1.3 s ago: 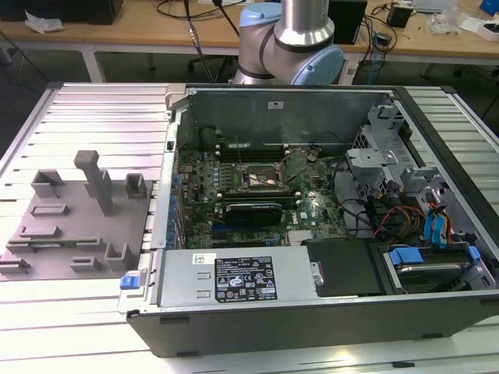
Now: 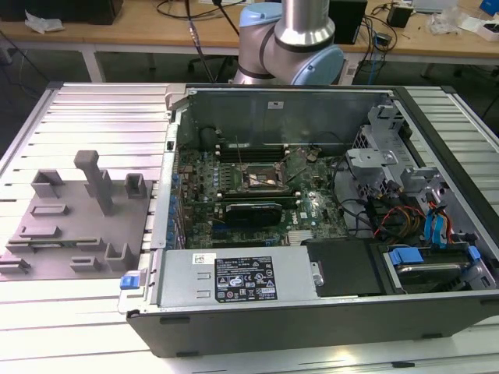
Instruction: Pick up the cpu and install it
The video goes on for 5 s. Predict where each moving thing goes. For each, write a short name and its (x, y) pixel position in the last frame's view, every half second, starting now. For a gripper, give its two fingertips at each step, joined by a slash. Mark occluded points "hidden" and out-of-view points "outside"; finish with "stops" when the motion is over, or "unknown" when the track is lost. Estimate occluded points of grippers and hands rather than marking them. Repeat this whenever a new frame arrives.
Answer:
square silver CPU: hidden hidden hidden hidden hidden hidden hidden (15, 105) (24, 105) (36, 106) (48, 106)
gripper: outside outside outside (2, 106)/outside (13, 107)/outside (22, 107)/outside (31, 107)/outside (46, 108)/(7, 108) (55, 108)/(17, 108) (64, 108)/(26, 109) (75, 109)/(37, 109)

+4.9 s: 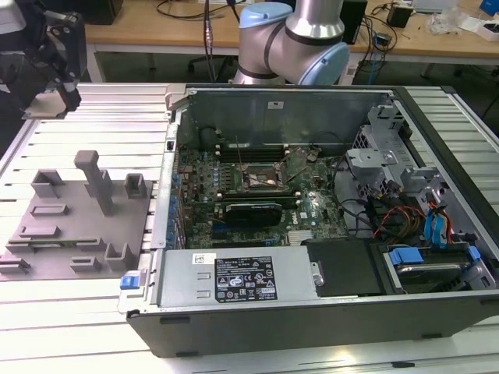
square silver CPU: (45, 106) (62, 107) (78, 107) (94, 108) (110, 108) (123, 108) (139, 108) (156, 108) (171, 108) (185, 108) (203, 109)
gripper: (74, 109)/(35, 109) (84, 109)/(46, 110) (98, 110)/(60, 111) (118, 111)/(80, 112) (136, 112)/(98, 113) (149, 113)/(112, 113) (165, 113)/(128, 113) (179, 113)/(142, 113) (192, 113)/(155, 113) (206, 113)/(169, 113) (221, 113)/(184, 113)

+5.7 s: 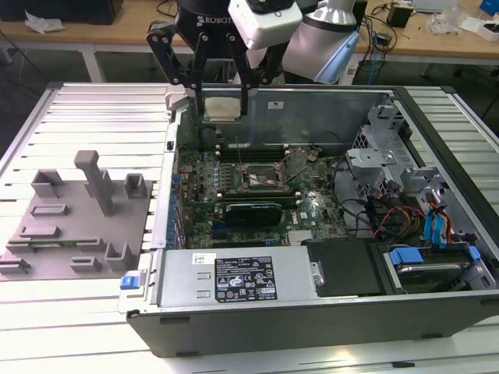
square silver CPU: (222, 109) (224, 111) (226, 113) (231, 116) (235, 119) (245, 123) (255, 125) (273, 129) (288, 134) (287, 140) (285, 145)
gripper: (241, 113)/(204, 113) (241, 114)/(205, 114) (244, 117)/(208, 117) (247, 119)/(212, 119) (253, 123)/(217, 123) (262, 126)/(227, 126) (274, 130)/(240, 128) (292, 134)/(259, 132) (302, 139)/(270, 137) (300, 144)/(268, 143) (297, 149)/(267, 149)

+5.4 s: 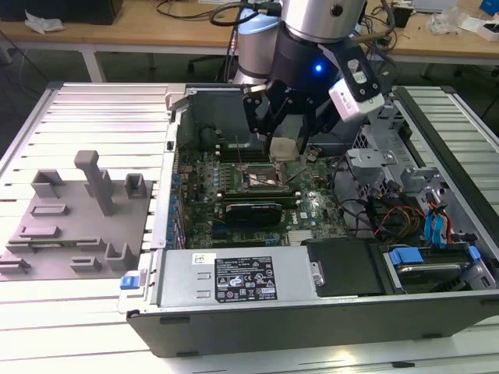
square silver CPU: (284, 150) (283, 151) (282, 152) (281, 152) (279, 151) (277, 152) stops
gripper: (296, 152)/(267, 152) (295, 156)/(266, 157) (293, 156)/(265, 157) (292, 153)/(265, 154) (290, 152)/(264, 154) (288, 154)/(262, 156) stops

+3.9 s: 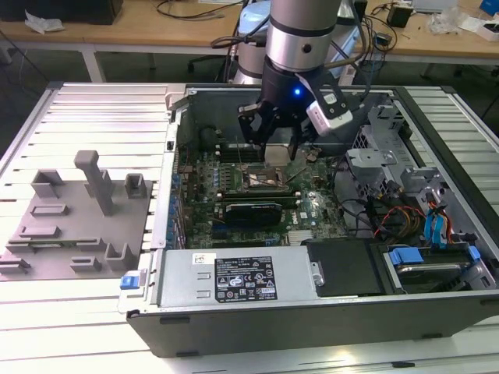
square silver CPU: (277, 156) (276, 155) (275, 154) (273, 153) (271, 151) (267, 148) stops
gripper: (289, 158)/(263, 159) (290, 159)/(264, 160) (288, 156)/(263, 157) (285, 155)/(260, 156) (281, 153)/(256, 153) (279, 150)/(254, 150) stops

